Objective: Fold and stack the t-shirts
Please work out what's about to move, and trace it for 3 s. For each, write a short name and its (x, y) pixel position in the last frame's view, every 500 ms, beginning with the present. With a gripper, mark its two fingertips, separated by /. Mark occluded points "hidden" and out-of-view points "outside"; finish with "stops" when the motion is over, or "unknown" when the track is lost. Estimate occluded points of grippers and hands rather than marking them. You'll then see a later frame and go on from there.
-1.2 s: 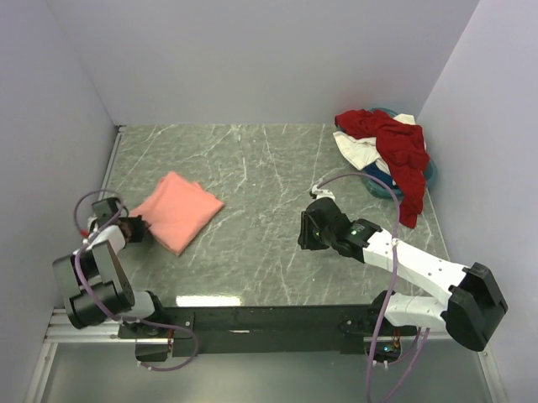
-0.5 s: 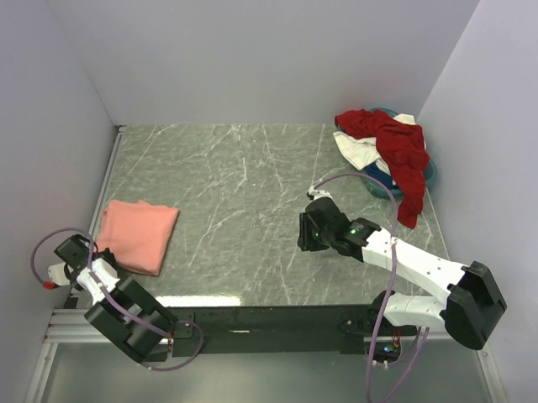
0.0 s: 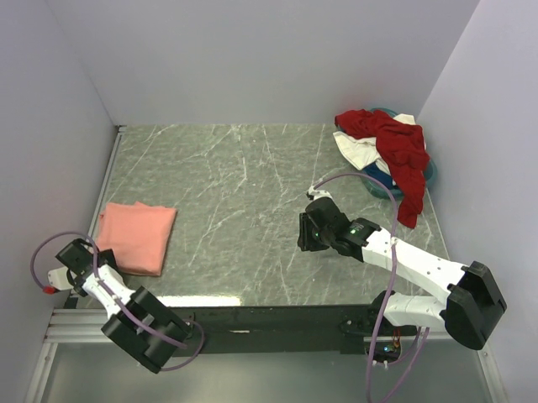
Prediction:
robot's left gripper: (115, 272)/(111, 257) (89, 262)/(83, 231) (126, 244)/(132, 215) (132, 254)/(138, 227) (140, 240)/(150, 213) (228, 225)/(253, 214) (241, 227)/(268, 221)
robot's right gripper: (298, 243)/(306, 242) (298, 244)/(306, 243) (297, 243)/(305, 242) (297, 243)/(305, 243) (297, 242)/(305, 241) (301, 229)/(309, 228) (306, 224)/(314, 224)

